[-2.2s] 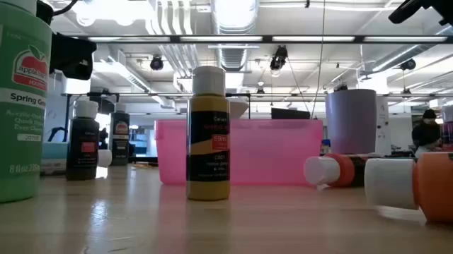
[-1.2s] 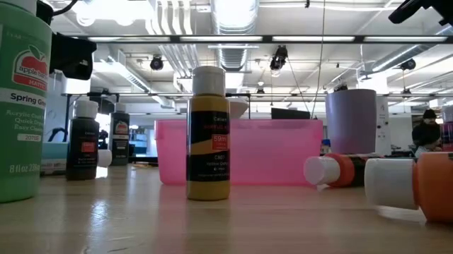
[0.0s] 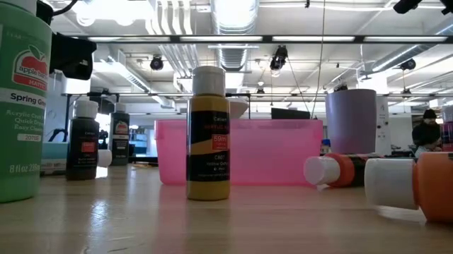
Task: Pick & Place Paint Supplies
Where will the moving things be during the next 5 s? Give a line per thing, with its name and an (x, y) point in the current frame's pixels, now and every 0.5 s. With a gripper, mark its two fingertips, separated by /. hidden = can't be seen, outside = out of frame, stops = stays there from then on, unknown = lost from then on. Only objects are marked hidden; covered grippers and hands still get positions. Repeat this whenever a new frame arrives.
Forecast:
robot's left gripper: (96, 57)/(94, 56) (89, 63)/(88, 62) (84, 67)/(82, 66) (96, 12)/(95, 11) (96, 9)/(95, 8) (110, 6)/(109, 5) (146, 25)/(146, 24) (151, 57)/(152, 61) (143, 105)/(142, 107) (136, 141)/(132, 144) (137, 156)/(132, 159)
robot's right gripper: outside outside outside (318, 27)/(318, 27) (309, 37)/(309, 37) (312, 30)/(312, 30) (312, 47)/(312, 47) stops

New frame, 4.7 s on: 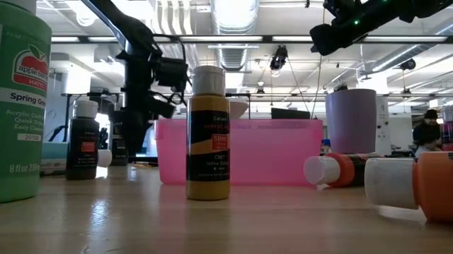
black paintbrush: (142, 166) (142, 166) (142, 166) (142, 166) (141, 165) (141, 164) (145, 147) (176, 95) (223, 59) (244, 53) (248, 52)
robot's left gripper: (136, 151)/(131, 154) (140, 156)/(135, 159) (142, 158)/(138, 160) (140, 158)/(137, 160) (135, 164)/(132, 166) (137, 165)/(137, 165) (138, 145)/(138, 145) (172, 102)/(172, 102) (242, 53)/(242, 52) (250, 56)/(250, 55) (251, 52)/(251, 52)
robot's right gripper: (311, 51)/(311, 51) (311, 49)/(311, 49) (311, 49)/(311, 49) (311, 49)/(311, 49) (311, 49)/(311, 49) (311, 49)/(311, 49) (311, 49)/(311, 49) (291, 38)/(291, 38) (283, 49)/(283, 49) (272, 54)/(271, 48) (261, 63)/(257, 49)

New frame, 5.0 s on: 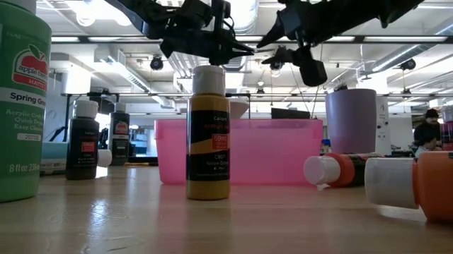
black paintbrush: (248, 52) (248, 51) (251, 48) (257, 48) (283, 43) (324, 24) (341, 24) (344, 39) (343, 59) (341, 82) (343, 100)
robot's left gripper: (251, 52)/(251, 52) (250, 52)/(250, 51) (252, 48)/(252, 48) (254, 50)/(254, 47) (242, 65)/(242, 50) (234, 60)/(235, 52) (220, 55)/(221, 48) (223, 50)/(223, 43) (223, 57)/(223, 51) stops
robot's right gripper: (261, 63)/(257, 49) (255, 53)/(252, 42) (253, 53)/(252, 48) (255, 52)/(255, 51) (273, 47)/(273, 46) outside outside (335, 20)/(335, 20) (331, 38)/(331, 39) (326, 66)/(325, 66) (329, 86)/(329, 87)

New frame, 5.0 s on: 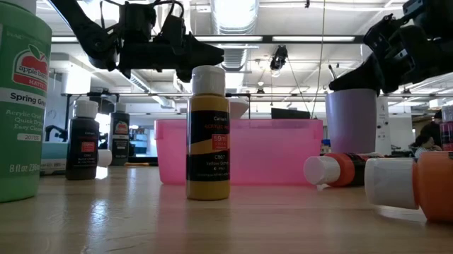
robot's left gripper: (223, 59)/(223, 52) (223, 60)/(223, 53) (223, 60)/(223, 53) (223, 62)/(223, 55) (222, 68)/(223, 60) (215, 100)/(218, 94) (190, 94)/(194, 90) (176, 94)/(180, 91) (163, 98)/(167, 98) (131, 111)/(133, 112) (143, 100)/(145, 100)
robot's right gripper: (329, 86)/(329, 87) (330, 93)/(329, 94) (328, 85)/(326, 91) (317, 42)/(315, 51) (323, 49)/(326, 49) (336, 55)/(337, 54) (342, 52)/(342, 52) (342, 52)/(342, 52) (334, 52)/(334, 52) (333, 52)/(333, 52) (331, 56)/(331, 56)

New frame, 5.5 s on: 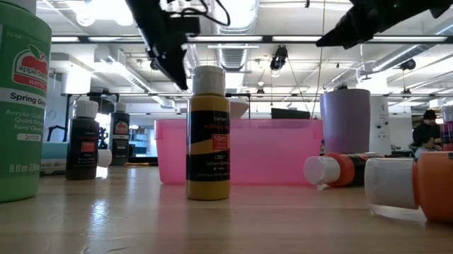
robot's left gripper: (184, 86)/(187, 86) (209, 87)/(212, 86) (185, 71)/(189, 67) (172, 89)/(175, 83) (170, 93)/(173, 86) stops
robot's right gripper: (316, 43)/(316, 43) outside (361, 29)/(361, 29) (398, 83)/(398, 83) outside/(436, 101) outside outside outside outside outside outside

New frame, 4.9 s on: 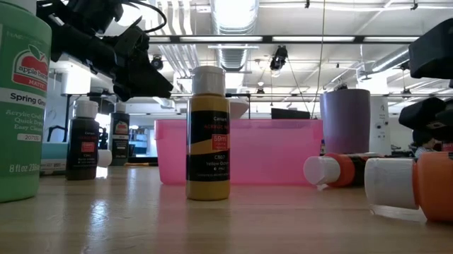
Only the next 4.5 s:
black paintbrush: hidden hidden hidden hidden hidden hidden hidden (413, 70) (369, 41) (327, 33)
robot's right gripper: outside outside outside outside outside outside outside (379, 73)/(379, 73) (322, 16)/(322, 16) outside

